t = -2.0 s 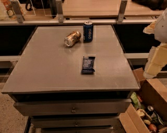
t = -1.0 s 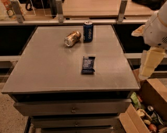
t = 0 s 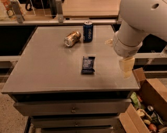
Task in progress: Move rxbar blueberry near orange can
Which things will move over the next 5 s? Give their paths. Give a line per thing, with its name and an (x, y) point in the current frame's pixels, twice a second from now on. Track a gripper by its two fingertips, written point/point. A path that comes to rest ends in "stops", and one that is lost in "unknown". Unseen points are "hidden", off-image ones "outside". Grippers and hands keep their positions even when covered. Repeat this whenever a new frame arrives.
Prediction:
robot gripper: (105, 43)/(126, 77) (104, 42)/(126, 76) (100, 41)/(125, 72) (99, 41)/(125, 72) (98, 41)/(125, 71) (94, 42)/(124, 69) (89, 45)/(122, 68) (87, 47)/(121, 67) (87, 49)/(121, 67) (85, 49)/(120, 65) (82, 51)/(118, 64)

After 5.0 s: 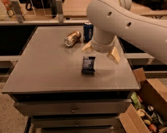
dark blue snack bar: (88, 65) (88, 65) (88, 65) (88, 65) (87, 65) (86, 63) (88, 59) (86, 52) (82, 45) (77, 38) (70, 31)
robot gripper: (82, 51)/(118, 64) (77, 55)/(114, 63) (75, 59)/(109, 65) (75, 63)/(102, 66) (79, 67)/(94, 68) (80, 66)/(93, 67) (82, 63)/(94, 64) (80, 56)/(93, 57) (76, 48)/(89, 51) (71, 41)/(84, 44) (64, 34)/(77, 38)

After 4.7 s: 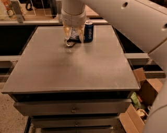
dark blue snack bar: (75, 35) (68, 30) (59, 31) (51, 34) (49, 35) (50, 35) (51, 36) (52, 36) (53, 38) (53, 37) (53, 44)
robot gripper: (68, 37)/(82, 42) (62, 33)/(75, 36) (52, 32)/(65, 36) (43, 34)/(56, 38) (42, 35)/(54, 39) (42, 35)/(54, 40) (43, 35)/(54, 40) (44, 35)/(55, 41) (46, 36)/(56, 42) (47, 35)/(56, 41) (46, 35)/(57, 40)

